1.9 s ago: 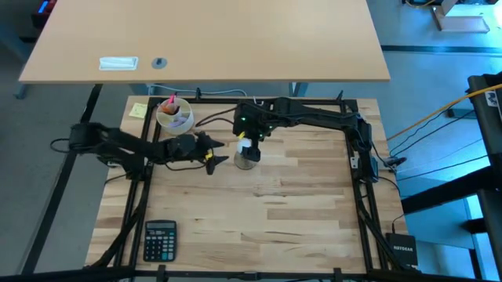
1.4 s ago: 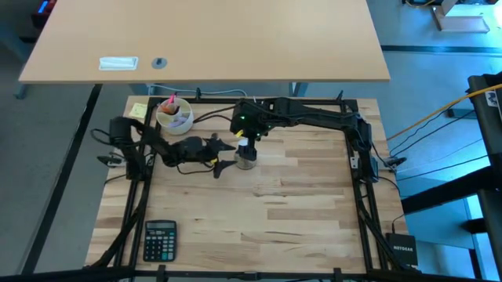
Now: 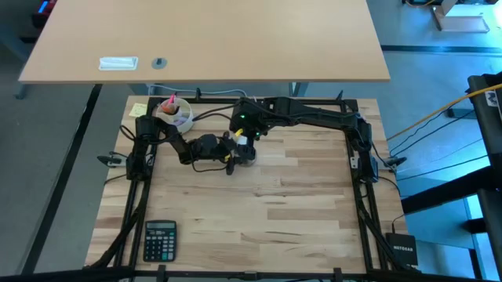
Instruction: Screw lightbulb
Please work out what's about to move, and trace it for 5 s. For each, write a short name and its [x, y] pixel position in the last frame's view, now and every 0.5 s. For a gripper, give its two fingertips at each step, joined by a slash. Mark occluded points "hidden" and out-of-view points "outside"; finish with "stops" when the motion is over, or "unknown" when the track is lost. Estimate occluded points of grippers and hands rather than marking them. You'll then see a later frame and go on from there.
white light bulb: [243, 144] [248, 148] [251, 151] [252, 155] [252, 159] stops
round grey lamp socket base: [246, 157] [251, 164] [254, 167] stops
robot's left gripper: [248, 148]/[249, 157] [254, 158]/[254, 167] stops
robot's right gripper: [235, 151]/[238, 132] [246, 152]/[249, 134] [253, 155]/[255, 136] [250, 164]/[249, 144] [250, 168]/[249, 149] [253, 168]/[252, 149] [252, 167]/[252, 149] [252, 166]/[252, 152] [250, 166]/[255, 153] [247, 164]/[257, 155] [245, 163]/[257, 155]

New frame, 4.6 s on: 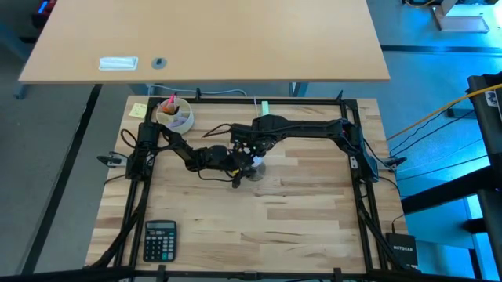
robot's right gripper: [246, 164]/[257, 155] [246, 163]/[258, 154] [246, 161]/[251, 142] [260, 161]/[254, 142] [257, 166]/[250, 147] [255, 166]/[250, 152] [253, 166]/[254, 152] [248, 171]/[257, 160] [251, 170]/[259, 159] [258, 166]/[259, 151] [262, 163]/[257, 145]

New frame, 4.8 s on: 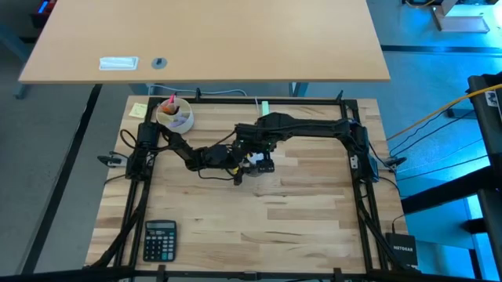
robot's right gripper: [261, 162]/[259, 143] [255, 165]/[249, 149] [256, 166]/[249, 151] [259, 165]/[253, 152] [256, 167]/[255, 153] [252, 167]/[259, 156] [254, 166]/[262, 156] [255, 169]/[260, 151] [261, 167]/[253, 150] [259, 169]/[249, 153] [258, 167]/[251, 154]

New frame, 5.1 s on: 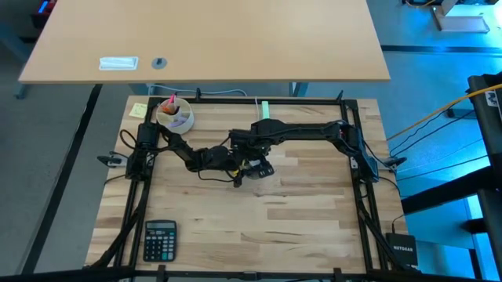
robot's right gripper: [257, 168]/[252, 154] [252, 169]/[256, 156] [246, 166]/[257, 157] [245, 170]/[255, 153] [257, 169]/[252, 150] [259, 168]/[253, 152] [257, 169]/[255, 156] [251, 171]/[257, 159] [247, 170]/[257, 158] [254, 170]/[256, 151] [254, 165]/[253, 145]

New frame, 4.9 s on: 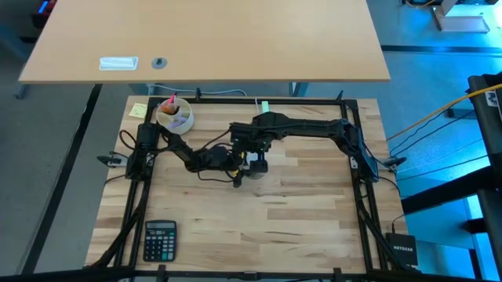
robot's right gripper: [255, 164]/[254, 144] [253, 170]/[250, 151] [255, 173]/[250, 155] [254, 173]/[251, 158] [250, 172]/[253, 159] [246, 171]/[257, 162] [248, 170]/[260, 157] [252, 171]/[250, 152] [254, 177]/[251, 158] [254, 173]/[252, 159] [253, 174]/[255, 161]

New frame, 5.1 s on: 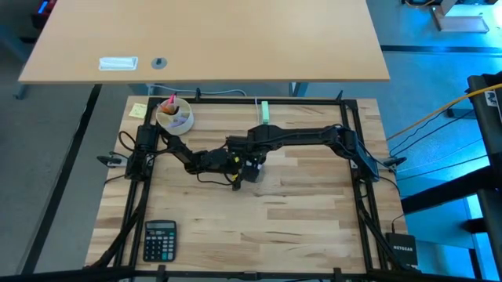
robot's right gripper: [251, 174]/[256, 161] [248, 172]/[259, 162] [249, 170]/[260, 160] [249, 170]/[260, 159] [252, 176]/[254, 157] [261, 176]/[252, 160] [259, 174]/[253, 161] [257, 176]/[255, 163] [252, 176]/[260, 165] [253, 180]/[264, 165] [262, 176]/[257, 157]

